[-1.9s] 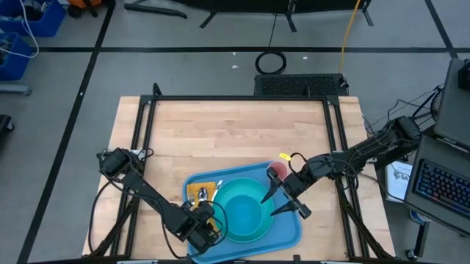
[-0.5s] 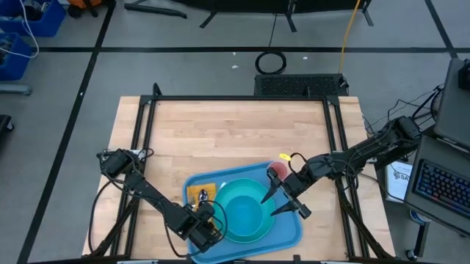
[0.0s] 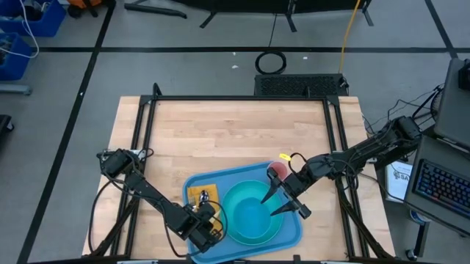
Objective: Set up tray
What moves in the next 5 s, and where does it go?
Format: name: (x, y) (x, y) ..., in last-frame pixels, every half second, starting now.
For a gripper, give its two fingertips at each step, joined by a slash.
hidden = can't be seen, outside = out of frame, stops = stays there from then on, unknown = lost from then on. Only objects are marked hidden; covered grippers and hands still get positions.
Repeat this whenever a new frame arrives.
robot's left gripper: (208, 224)/(210, 227) (208, 223)/(211, 225) (211, 223)/(214, 225) (213, 228)/(213, 228) (212, 231)/(212, 231) (214, 228)/(214, 228) (213, 221)/(216, 226) (212, 218)/(217, 225) (211, 210)/(216, 218) stops

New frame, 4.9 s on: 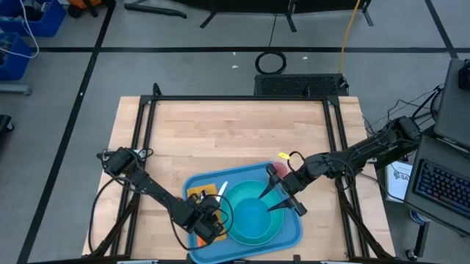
cream-handled knife: (216, 206) (217, 210) (217, 213) (218, 213) (218, 213) (218, 214) (218, 215) (215, 217) stops
robot's left gripper: (211, 210)/(215, 215) (212, 212)/(213, 214) (207, 209)/(208, 210) (217, 218)/(218, 219) (219, 221)/(221, 221) (218, 220)/(220, 221) (218, 221)/(220, 222) (217, 221)/(220, 222) (216, 220)/(218, 222) (207, 237)/(209, 243) (196, 240)/(198, 247)
robot's right gripper: (266, 211)/(259, 199) (266, 211)/(259, 199) (266, 211)/(259, 199) (266, 210)/(259, 199) (267, 211)/(259, 199) (267, 211)/(259, 200) (267, 211)/(259, 200) (267, 211)/(259, 200) (267, 211)/(259, 200) (255, 204)/(250, 192) (233, 209)/(231, 200)

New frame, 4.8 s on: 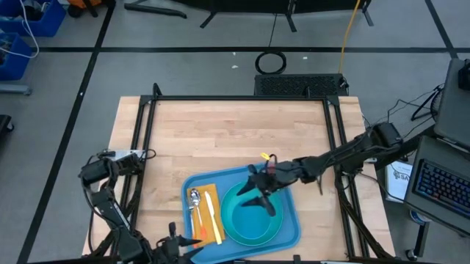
robot's left gripper: (203, 242)/(204, 249) (187, 235)/(189, 241) stops
robot's right gripper: (242, 206)/(238, 196) (221, 211)/(219, 204) (206, 219)/(206, 218) (194, 221)/(194, 221) (196, 219)/(196, 219) (196, 220)/(196, 220) (198, 213)/(198, 213) (200, 214)/(200, 214) (195, 220)/(195, 220) (192, 225)/(192, 225) (192, 231)/(192, 231)

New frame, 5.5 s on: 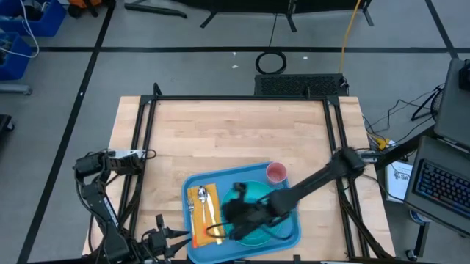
blue tray: (241, 212) (241, 212) (241, 212) (241, 212) (238, 212) (235, 213) (234, 212) (233, 209) (231, 203) (230, 197) (229, 194)
green bowl: (251, 213) (251, 213) (251, 213) (251, 213) (248, 214) (246, 215) (245, 213) (243, 211) (241, 205) (240, 198) (239, 196)
pink cup: (276, 173) (276, 173) (276, 173) (276, 173) (273, 175) (269, 177) (267, 175) (266, 172) (264, 166) (263, 160) (263, 159)
orange napkin: (205, 215) (205, 215) (205, 215) (205, 215) (202, 215) (199, 215) (198, 214) (197, 212) (196, 206) (195, 199) (194, 195)
orange-handled fork: (192, 223) (192, 223) (192, 223) (192, 223) (189, 223) (186, 223) (185, 222) (184, 220) (183, 214) (182, 206) (182, 201)
orange-handled spoon: (203, 211) (203, 211) (203, 211) (203, 211) (200, 211) (197, 211) (196, 211) (195, 209) (194, 202) (193, 196) (193, 191)
cream-handled knife: (214, 218) (214, 218) (214, 218) (214, 218) (211, 218) (208, 218) (206, 218) (205, 216) (203, 208) (203, 202) (202, 198)
robot's left gripper: (191, 233)/(192, 239) (194, 228)/(195, 235) (199, 222)/(201, 228) (199, 223)/(201, 229) (200, 226)/(202, 232) (201, 230)/(203, 236) stops
robot's right gripper: (217, 210)/(217, 210) (272, 191)/(272, 191) (288, 196)/(291, 193) (294, 202)/(297, 200) (287, 211)/(290, 208) (285, 210)/(285, 210) (286, 204)/(286, 204) (287, 198)/(287, 198) (285, 192)/(285, 192) (284, 184)/(285, 184) (284, 181)/(284, 181)

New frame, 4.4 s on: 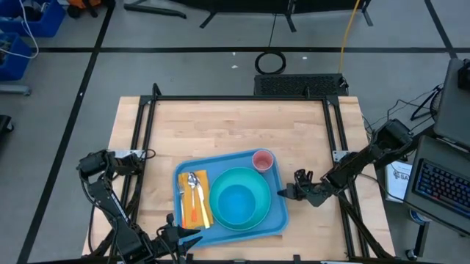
orange-handled fork: (182, 207) (182, 202) (181, 197) stops
robot's left gripper: (201, 231)/(203, 237) (201, 231)/(203, 237) (201, 231)/(203, 237) (201, 231)/(203, 237) (201, 231)/(203, 237) (203, 230)/(204, 236) (220, 214)/(222, 220) (246, 217)/(246, 224) (245, 171)/(247, 177) (199, 178)/(201, 184) (171, 180)/(172, 186)
robot's right gripper: (284, 186)/(285, 186) (284, 181)/(284, 181) (283, 185)/(284, 185) (283, 190)/(286, 189) (282, 198)/(284, 197) (281, 200)/(282, 197) (280, 196)/(279, 193) (269, 192)/(269, 188) (288, 159)/(289, 155) (300, 162)/(300, 158) (311, 154)/(310, 150)

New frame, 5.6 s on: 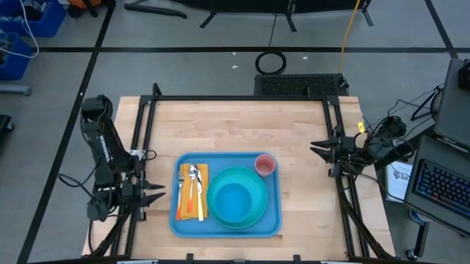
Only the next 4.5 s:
robot's left gripper: (164, 189)/(165, 195) (168, 184)/(169, 190) (171, 190)/(171, 196) (169, 210)/(167, 216) (168, 215)/(165, 221) stops

